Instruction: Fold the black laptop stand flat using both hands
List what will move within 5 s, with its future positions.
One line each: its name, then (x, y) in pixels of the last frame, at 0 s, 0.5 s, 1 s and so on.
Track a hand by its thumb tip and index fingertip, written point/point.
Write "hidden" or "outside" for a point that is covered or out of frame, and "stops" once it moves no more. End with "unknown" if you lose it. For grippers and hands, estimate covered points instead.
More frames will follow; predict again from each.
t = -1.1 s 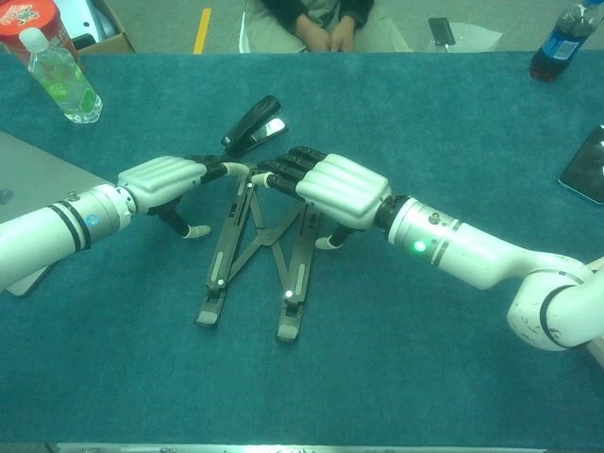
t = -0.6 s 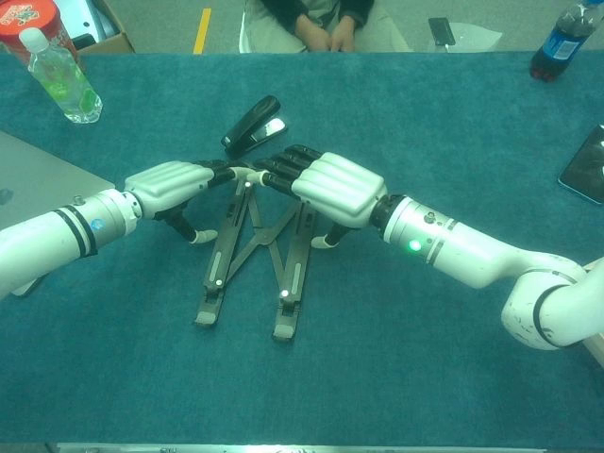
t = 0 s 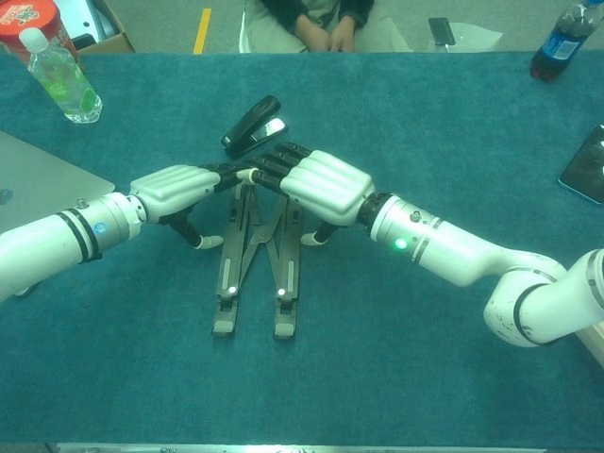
left robot hand: (221, 240)/(258, 176) (187, 210)/(225, 147) (136, 171)/(166, 97) (101, 158)/(125, 80) (86, 154)/(106, 75) (81, 154)/(100, 75) (84, 159)/(103, 80) stops
right robot hand: (303, 240)/(238, 175) (293, 238)/(228, 167) (289, 235)/(211, 177) (296, 250)/(205, 212) (295, 254)/(200, 228) (299, 254)/(204, 230) (307, 258)/(213, 237) (301, 262)/(207, 241) (299, 263)/(206, 241) (298, 263)/(204, 240) (296, 263)/(203, 237)

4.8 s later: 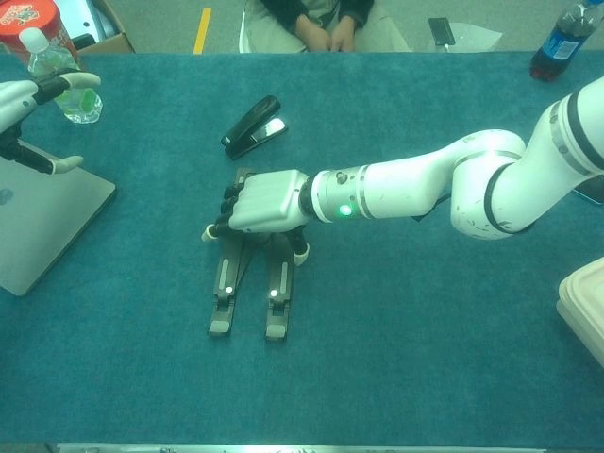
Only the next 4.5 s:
black folding laptop stand: (258, 252) (261, 253) (265, 253) stops
left robot hand: (80, 160)/(99, 81) (83, 160)/(101, 82) (83, 160)/(102, 82) (86, 159)/(104, 81) (86, 159)/(104, 81) (71, 138)/(86, 51) (34, 140)/(44, 47) outside outside outside
right robot hand: (297, 263)/(203, 239) (294, 261)/(202, 234) (293, 260)/(200, 232) (293, 259)/(200, 228) (294, 257)/(201, 228) (344, 201)/(270, 135) (443, 170)/(396, 73) (570, 167)/(559, 42) outside outside

